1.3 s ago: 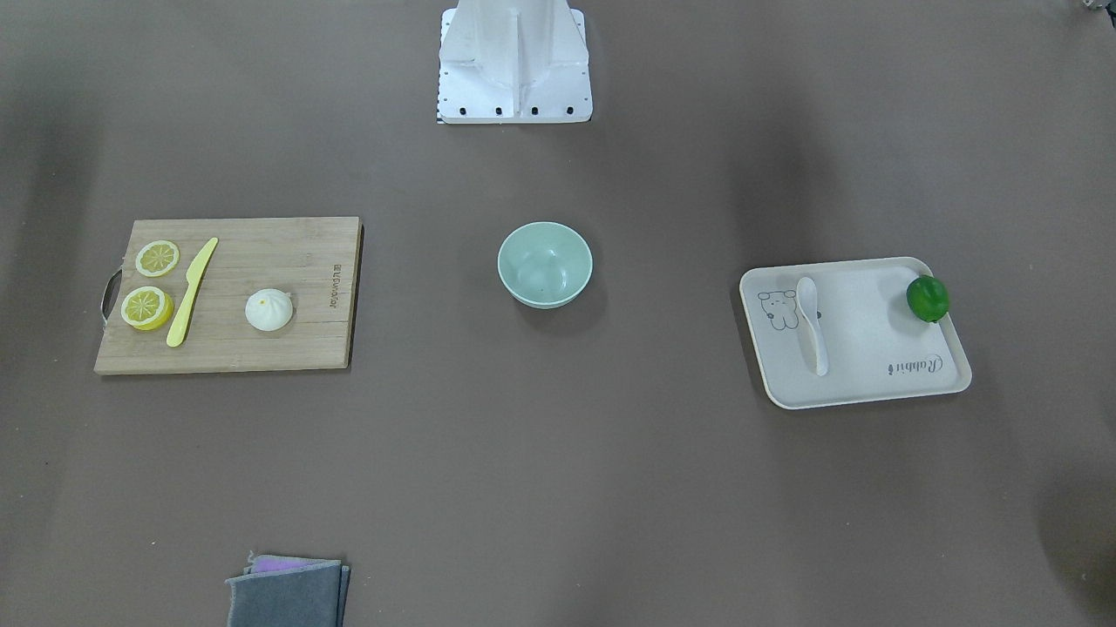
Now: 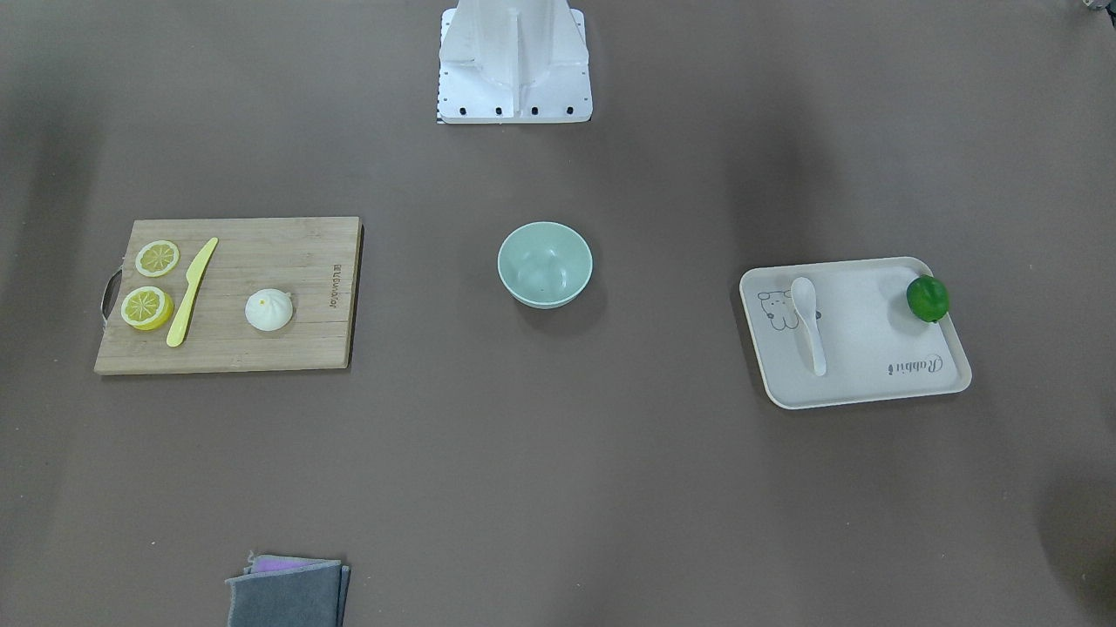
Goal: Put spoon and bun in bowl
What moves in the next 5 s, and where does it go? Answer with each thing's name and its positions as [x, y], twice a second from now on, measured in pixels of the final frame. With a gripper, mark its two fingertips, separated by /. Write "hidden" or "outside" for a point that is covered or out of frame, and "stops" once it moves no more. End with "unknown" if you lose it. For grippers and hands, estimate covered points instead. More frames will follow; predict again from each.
white ceramic spoon: [807, 322] [807, 322] [807, 322] [807, 322] [807, 322] [807, 322] [807, 322] [805, 322] [795, 323] [728, 312] [610, 288]
robot's left gripper: outside outside outside outside/[1065, 218] [1014, 261]/[956, 257] [909, 308]/[852, 307] [854, 335]/[800, 334] [821, 337]/[790, 336] [794, 336]/[789, 336] [718, 318]/[713, 317] [581, 278]/[576, 278]
robot's right gripper: outside outside outside [5, 232]/outside [116, 252]/[48, 274] [205, 267]/[139, 287] [234, 272]/[169, 290] [237, 274]/[173, 292] [238, 275]/[174, 293] [244, 283]/[180, 301] [272, 302]/[208, 318]

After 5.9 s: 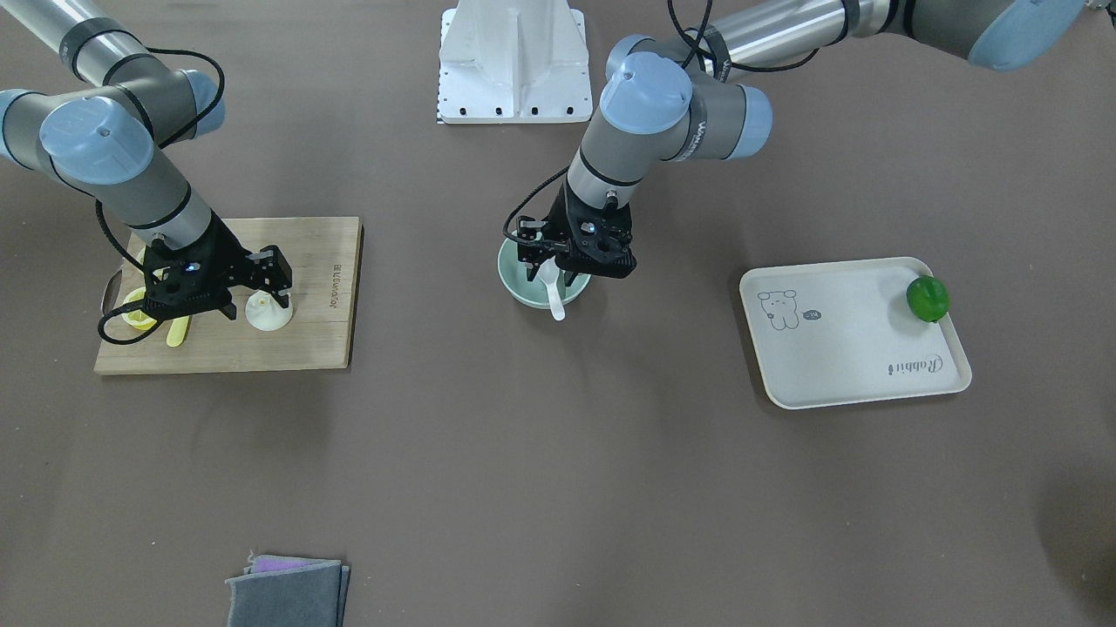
white steamed bun: [269, 308] [272, 310] [388, 272] [502, 237] [523, 250] [539, 260] stops
robot's left gripper: [558, 283]/[534, 280] [597, 288]/[535, 278] [741, 283]/[677, 265] [884, 283]/[820, 262] [913, 283]/[848, 261] [917, 284]/[853, 262] [1037, 283]/[966, 264] outside outside outside outside
robot's right gripper: [287, 304]/[232, 317] [279, 308]/[269, 311] [361, 295]/[353, 296] [513, 228]/[507, 228] [553, 230]/[539, 232] [542, 243]/[496, 246] [311, 254]/[241, 265] [8, 248]/outside outside outside outside

